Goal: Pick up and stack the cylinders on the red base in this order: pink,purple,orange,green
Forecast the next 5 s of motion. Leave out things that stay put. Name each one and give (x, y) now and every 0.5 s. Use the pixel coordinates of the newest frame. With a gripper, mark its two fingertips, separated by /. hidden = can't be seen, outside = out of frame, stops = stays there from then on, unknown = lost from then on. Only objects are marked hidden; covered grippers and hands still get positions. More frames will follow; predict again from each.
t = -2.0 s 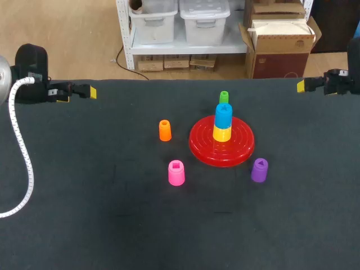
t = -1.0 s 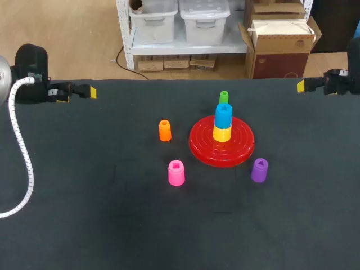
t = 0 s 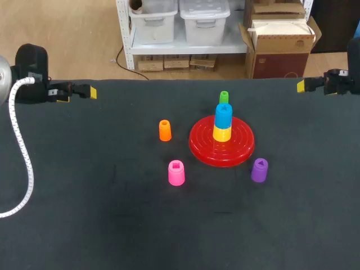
robot's left gripper: (68, 98)/(94, 94) (89, 105)/(113, 116) (92, 109)/(105, 134) (99, 105)/(97, 136) (96, 104)/(95, 131) (96, 103)/(97, 127) stops
robot's right gripper: (299, 89)/(325, 91) (299, 89)/(325, 91) (299, 89)/(325, 91) (299, 89)/(325, 91) (299, 89)/(325, 91) (299, 89)/(325, 91) (296, 92)/(322, 92) (236, 117)/(260, 104) (225, 127)/(242, 107) (198, 151)/(209, 127) (178, 172)/(188, 146)

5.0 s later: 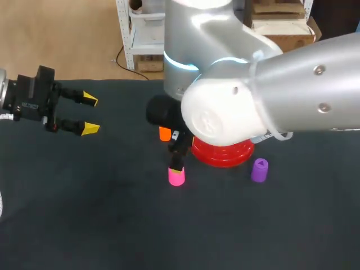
pink cylinder: (176, 173) (176, 173) (176, 173) (176, 173) (182, 163) (199, 135) (224, 97) (224, 100) (226, 104) (228, 105) (223, 103)
robot's right gripper: (178, 172)/(188, 146) (171, 171)/(180, 146) (171, 175)/(182, 149) (171, 176)/(183, 152) (176, 172)/(181, 161) (198, 131)/(204, 120) (222, 96)/(228, 85) (222, 98)/(228, 88) (223, 104)/(230, 95) (227, 106)/(233, 97) (220, 104)/(226, 96)

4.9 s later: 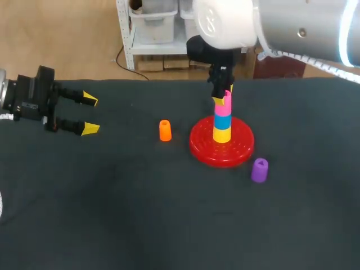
purple cylinder: (259, 170) (259, 170) (259, 170) (259, 170) (259, 170) (259, 170) (259, 170) (259, 170) (259, 170) (262, 155) (264, 89)
robot's right gripper: (221, 104)/(226, 95) (213, 106)/(225, 90) (184, 111)/(195, 89) (185, 103)/(202, 82) (213, 117)/(240, 96) (250, 153)/(276, 134) (252, 166)/(276, 149) (256, 174)/(277, 156) (257, 169)/(269, 159) (260, 153)/(268, 146) (265, 85)/(269, 76)

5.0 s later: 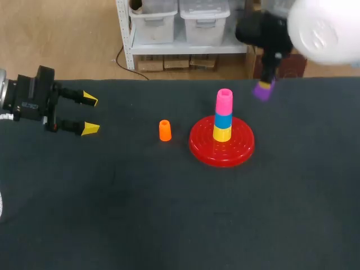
purple cylinder: (264, 89) (232, 80) (227, 86) (224, 90) (225, 91) (225, 89) (226, 88) (226, 88) hidden hidden hidden
robot's right gripper: (265, 85)/(269, 76) (233, 76)/(235, 68) (226, 81)/(228, 74) (222, 88)/(225, 81) (224, 90)/(227, 83) (218, 88)/(224, 74) (188, 93)/(192, 70) (162, 123)/(166, 102) (154, 134)/(161, 113) (158, 135)/(167, 116) (162, 131)/(167, 121)

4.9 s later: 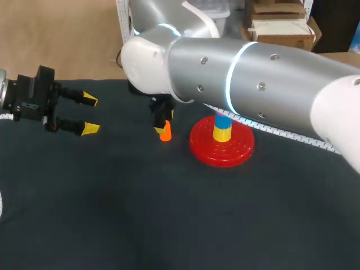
orange cylinder: (165, 130) (168, 114) (200, 59) (214, 64) (227, 69) (228, 71) stops
robot's right gripper: (162, 132)/(168, 119) (167, 109)/(170, 103) (199, 54)/(203, 46) (225, 56)/(229, 49) (227, 64)/(231, 58) (231, 65)/(235, 59) (229, 70)/(232, 65) (223, 70)/(228, 63) (207, 71)/(224, 53) (204, 92)/(225, 80) (212, 98)/(234, 88)

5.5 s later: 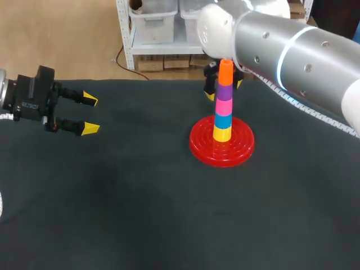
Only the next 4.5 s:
green cylinder: hidden hidden hidden hidden (229, 46) (230, 38) (231, 39) (227, 42) (228, 50) (231, 52)
robot's right gripper: (212, 99)/(234, 87) (215, 97)/(235, 88) (221, 97)/(229, 93) (221, 89)/(227, 86) (223, 58)/(229, 53) (223, 28)/(229, 22) (227, 40)/(232, 34) (220, 39)/(225, 32) (223, 47)/(227, 41) (226, 49)/(229, 43)

